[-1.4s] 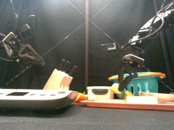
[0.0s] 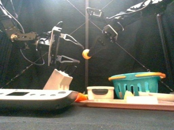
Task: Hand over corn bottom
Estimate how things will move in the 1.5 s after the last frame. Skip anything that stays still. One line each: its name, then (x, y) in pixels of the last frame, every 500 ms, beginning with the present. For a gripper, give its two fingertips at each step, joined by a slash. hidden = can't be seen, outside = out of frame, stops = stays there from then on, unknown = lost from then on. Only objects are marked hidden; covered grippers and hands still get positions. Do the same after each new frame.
left gripper: (83, 48)/(79, 62) (91, 46)/(88, 61) (92, 47)/(89, 61) (92, 50)/(89, 60)

